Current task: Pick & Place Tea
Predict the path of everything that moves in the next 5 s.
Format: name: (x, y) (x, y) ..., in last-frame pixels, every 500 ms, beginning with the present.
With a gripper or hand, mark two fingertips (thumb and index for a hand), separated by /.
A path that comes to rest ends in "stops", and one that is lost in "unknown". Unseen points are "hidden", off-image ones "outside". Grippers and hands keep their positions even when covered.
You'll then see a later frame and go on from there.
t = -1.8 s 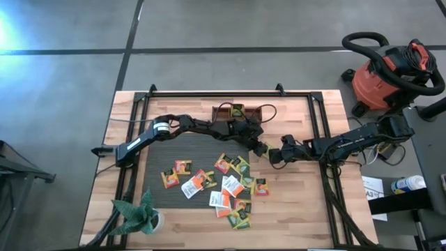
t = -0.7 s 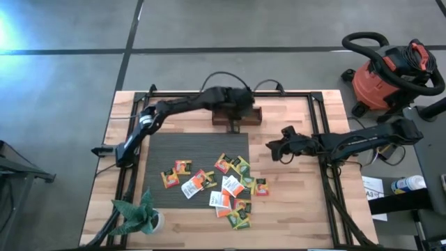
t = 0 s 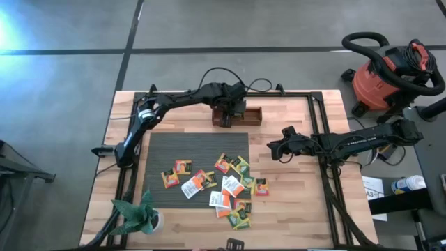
robot's left gripper: (232, 111)/(232, 111) (235, 112)/(235, 112) (235, 112)/(235, 112) (239, 109)/(239, 111) (238, 99)/(239, 102) (236, 134)/(236, 138) (235, 153)/(236, 155) (235, 155)/(236, 157) (234, 154)/(235, 157) (232, 161)/(234, 163) (236, 163)/(237, 165)
robot's right gripper: (267, 145)/(270, 143) (268, 146)/(271, 144) (268, 146)/(271, 144) (268, 146)/(271, 144) (268, 146)/(271, 144) (264, 158)/(267, 156) (249, 168)/(252, 167) (246, 169)/(248, 168) stops

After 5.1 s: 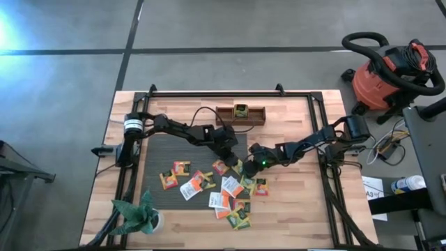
green tea bag: (238, 166) (243, 135) (245, 117) hidden hidden hidden (242, 114) hidden (242, 112) hidden hidden
robot's left gripper: (236, 163)/(237, 165) (238, 149)/(238, 149) (241, 103)/(241, 103) (239, 112)/(239, 112) (240, 112)/(240, 113) (241, 109)/(241, 112) (245, 101)/(245, 104) (244, 131)/(244, 133) (246, 130)/(245, 132) (243, 117)/(243, 120) (246, 126)/(245, 128)
robot's right gripper: (243, 167)/(245, 166) (249, 157)/(250, 156) (266, 136)/(268, 135) (266, 139)/(268, 138) (265, 141)/(267, 140) stops

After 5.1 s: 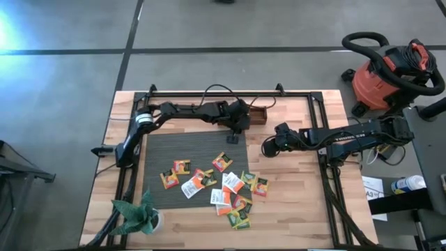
robot's left gripper: (245, 126)/(244, 129) (241, 114)/(241, 117) (241, 108)/(241, 110) (242, 119)/(242, 121) (234, 140)/(234, 143) (211, 153)/(212, 155) (192, 156)/(193, 158) (198, 163)/(199, 165) (213, 164)/(214, 166) (221, 172)/(222, 174) (222, 180)/(223, 181)
robot's right gripper: (267, 143)/(269, 143) (267, 144)/(269, 143) (267, 144)/(269, 143) (267, 145)/(269, 144) (266, 154)/(268, 153) (252, 165)/(253, 164) (237, 164)/(239, 163) (234, 177)/(236, 176) (240, 183)/(241, 183) (239, 184)/(241, 183) (237, 181)/(239, 180)

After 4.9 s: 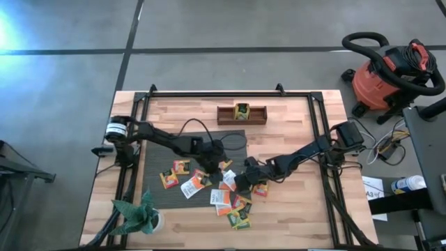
white and orange tea bag: (231, 180) (231, 179) (231, 178) (231, 177) (231, 176) (231, 175) (231, 173) (228, 142) (226, 107) (227, 108) hidden
hand on the left: outside outside outside outside outside outside outside outside (189, 250)/(196, 248) (202, 249)/(206, 242) (208, 247)/(212, 238)
robot's left gripper: (222, 179)/(223, 181) (226, 179)/(227, 180) (222, 172)/(223, 174) (221, 174)/(223, 176) (222, 175)/(224, 177) (227, 175)/(228, 177) (228, 176)/(228, 176) (220, 144)/(220, 144) (219, 104)/(219, 104) (220, 108)/(220, 108) (224, 106)/(224, 106)
robot's right gripper: (238, 182)/(239, 181) (237, 180)/(239, 179) (237, 180)/(239, 179) (237, 179)/(239, 178) (236, 177)/(238, 176) (236, 177)/(238, 176) (236, 177)/(238, 176) (238, 165)/(240, 164) (245, 155)/(247, 154) stops

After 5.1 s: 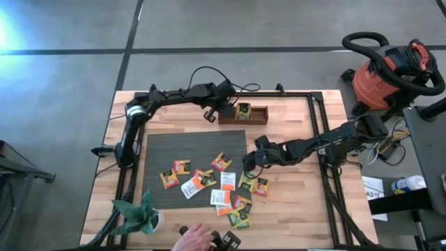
robot's left gripper: (224, 106)/(224, 106) (225, 105)/(224, 106) (227, 102)/(226, 102) (227, 102)/(226, 103) (227, 101)/(226, 104) (228, 99)/(227, 102) (226, 96)/(225, 99) (220, 103)/(220, 106) (207, 151)/(207, 154) (193, 171)/(192, 174) (205, 166)/(204, 169)
robot's right gripper: (247, 155)/(249, 154) (247, 154)/(249, 153) (247, 154)/(249, 153) (247, 154)/(249, 153) (247, 154)/(249, 154) (247, 154)/(249, 154) (247, 154)/(249, 153) (247, 154)/(249, 154) (246, 157)/(248, 156) (242, 159)/(244, 158) (240, 166)/(242, 165)

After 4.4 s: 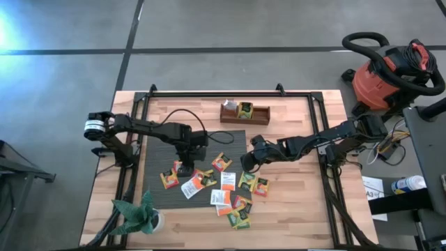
red and yellow tea bag: (222, 162) (222, 162) (222, 162) (222, 162) (223, 162) (224, 162) (224, 162) (244, 133) (260, 110) stops
robot's left gripper: (193, 171)/(192, 173) (202, 167)/(202, 170) (208, 163)/(207, 166) (215, 165)/(214, 167) (216, 167)/(215, 170) (218, 166)/(218, 168) (219, 165)/(218, 167) (212, 154)/(212, 156) (212, 146)/(212, 148) (213, 140)/(213, 143) (212, 136)/(213, 139)
robot's right gripper: (242, 159)/(244, 158) (240, 164)/(242, 163) (237, 170)/(239, 170) (231, 164)/(233, 163) (229, 163)/(233, 161) (227, 161)/(231, 159) (228, 159)/(230, 158) (240, 142)/(240, 142) (263, 110)/(263, 110) stops

